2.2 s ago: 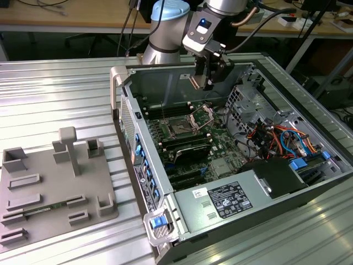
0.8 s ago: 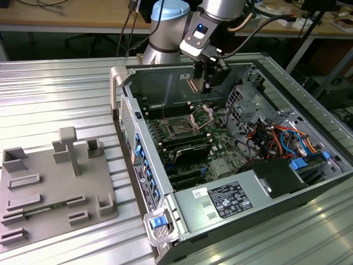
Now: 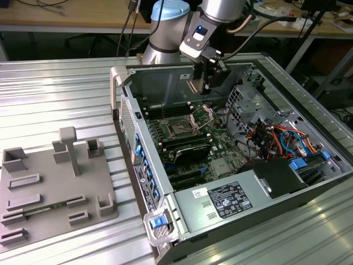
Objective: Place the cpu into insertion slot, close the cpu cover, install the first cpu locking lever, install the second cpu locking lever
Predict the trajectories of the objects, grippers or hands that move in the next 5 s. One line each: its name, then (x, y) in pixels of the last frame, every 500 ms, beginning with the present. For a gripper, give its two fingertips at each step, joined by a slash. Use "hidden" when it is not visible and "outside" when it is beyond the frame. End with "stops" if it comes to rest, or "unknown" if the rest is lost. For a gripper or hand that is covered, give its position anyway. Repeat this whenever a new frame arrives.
square CPU chip: (196, 86) (196, 87) (195, 88) (193, 89) (192, 91) (190, 92) (188, 94) (187, 96) (185, 99) (184, 103) (183, 104)
gripper: (205, 92)/(197, 80) (205, 92)/(197, 80) (205, 93)/(197, 81) (205, 93)/(197, 81) (205, 93)/(197, 81) (202, 95)/(194, 83) (199, 98)/(192, 86) (194, 102)/(187, 90) (193, 105)/(186, 94) (192, 108)/(185, 96) (192, 110)/(185, 98)

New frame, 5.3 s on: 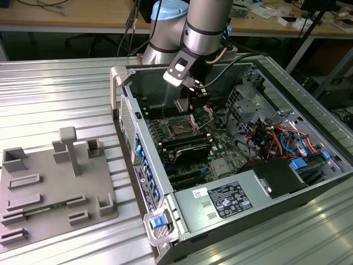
square CPU chip: (183, 105) (183, 105) (182, 106) (182, 108) (181, 109) (181, 110) (180, 111) (180, 113) (179, 117) (179, 121) (179, 122)
gripper: (191, 110)/(185, 98) (191, 110)/(185, 98) (191, 110)/(185, 98) (190, 112)/(184, 101) (189, 116)/(183, 104) (189, 117)/(183, 105) (189, 117)/(182, 105) (189, 117)/(182, 105) (188, 122)/(182, 111) (187, 124)/(181, 113) (186, 126)/(180, 115)

